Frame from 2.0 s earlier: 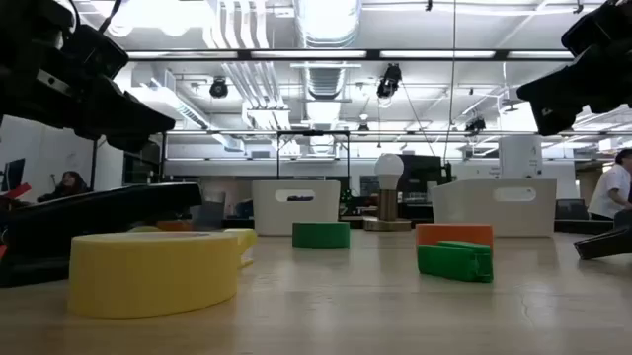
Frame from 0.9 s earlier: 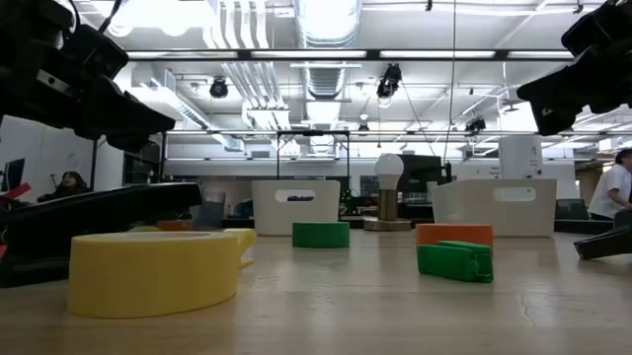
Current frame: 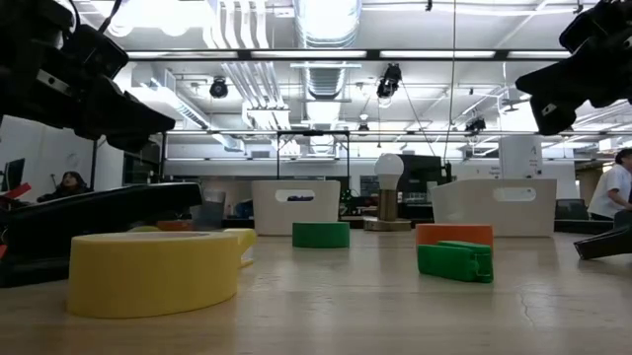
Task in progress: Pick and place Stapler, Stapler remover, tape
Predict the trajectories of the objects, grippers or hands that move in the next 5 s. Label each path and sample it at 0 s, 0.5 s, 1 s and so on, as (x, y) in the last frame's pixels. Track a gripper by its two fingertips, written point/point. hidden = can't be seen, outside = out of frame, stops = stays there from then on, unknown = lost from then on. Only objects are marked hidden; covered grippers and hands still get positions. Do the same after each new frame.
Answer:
black stapler: (608, 244) (608, 244) (608, 244) (608, 244) (608, 244) (607, 244) (587, 232) (564, 217) (536, 192) (505, 160) (487, 141)
robot's right gripper: (519, 85)/(519, 86) (534, 71)/(531, 75) (569, 113)/(551, 137) (613, 166)/(597, 180) (628, 206)/(616, 214) (630, 230)/(619, 234) (622, 229)/(619, 230) (593, 213)/(593, 213) (501, 149)/(501, 149) (486, 112)/(486, 112) (489, 150)/(489, 150)

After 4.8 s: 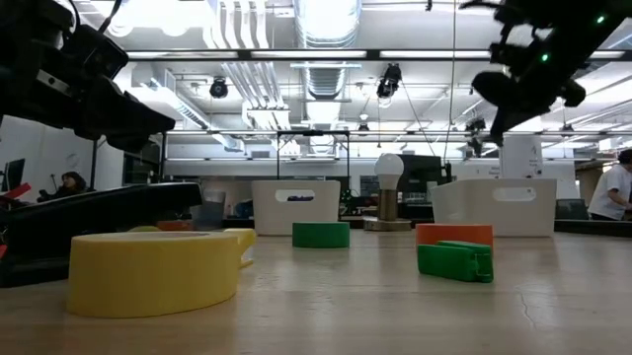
robot's right gripper: (494, 135)/(494, 135) (485, 169)/(485, 169) (487, 198)/(487, 198) (483, 204)/(483, 204) (478, 201)/(485, 196) (457, 171)/(468, 170) (450, 136)/(448, 145) (589, 75)/(541, 106) outside/(589, 121) outside outside

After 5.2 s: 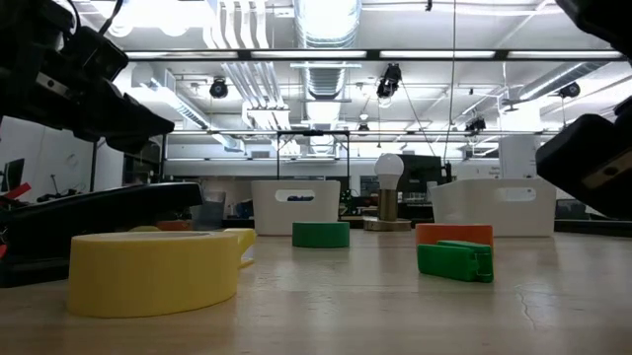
robot's right gripper: outside outside outside outside outside outside outside outside outside outside (511, 149)/(511, 149)

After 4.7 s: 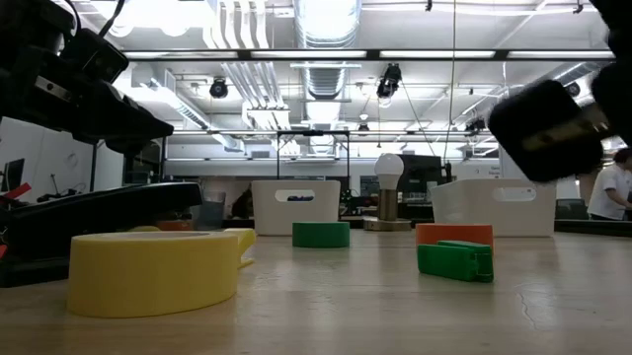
dark green staple remover: hidden hidden (466, 101) (480, 143) (495, 185) hidden hidden hidden hidden hidden hidden
robot's right gripper: outside (453, 130)/(453, 130) (463, 87)/(463, 87) (485, 150)/(485, 150) (483, 188)/(483, 188) (481, 201)/(481, 201) (474, 186)/(479, 183) (450, 153)/(459, 152) (396, 98)/(399, 104) (395, 74)/(393, 83) (402, 145)/(400, 150)

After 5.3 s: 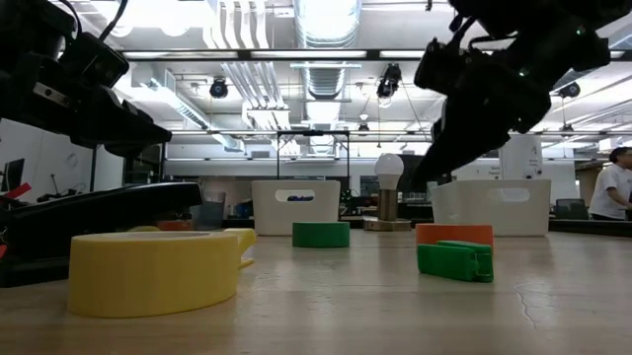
orange tape roll: (454, 242) (454, 242) (454, 242) (455, 241) (457, 240) (413, 204) (369, 182) (323, 168) (304, 171) (303, 186) (302, 194)
robot's right gripper: (414, 184)/(411, 187) (440, 213)/(434, 213) (447, 233)/(441, 232) (446, 233)/(442, 232) (443, 231)/(442, 231) (424, 213)/(422, 214) (339, 139)/(340, 140) (303, 140)/(305, 141) (304, 179)/(306, 180) (309, 190)/(312, 190) (310, 198)/(313, 199)

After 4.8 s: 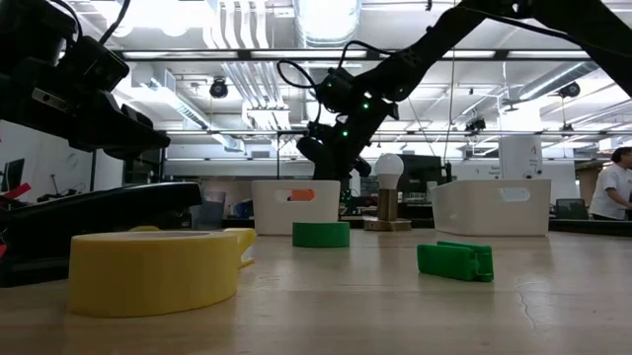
green tape roll: (321, 235) (321, 235) (321, 235) (321, 235) (321, 235) (321, 235) (321, 235) (323, 235) (328, 235) (301, 186) (292, 151)
robot's right gripper: (310, 194)/(313, 194) (308, 199)/(316, 200) (297, 181)/(308, 183) (288, 150)/(295, 153) (299, 144)/(302, 150) (318, 176)/(316, 177) (325, 213)/(322, 210) (328, 227)/(325, 223) (332, 247)/(330, 244) (298, 191)/(297, 190) (281, 130)/(282, 129)

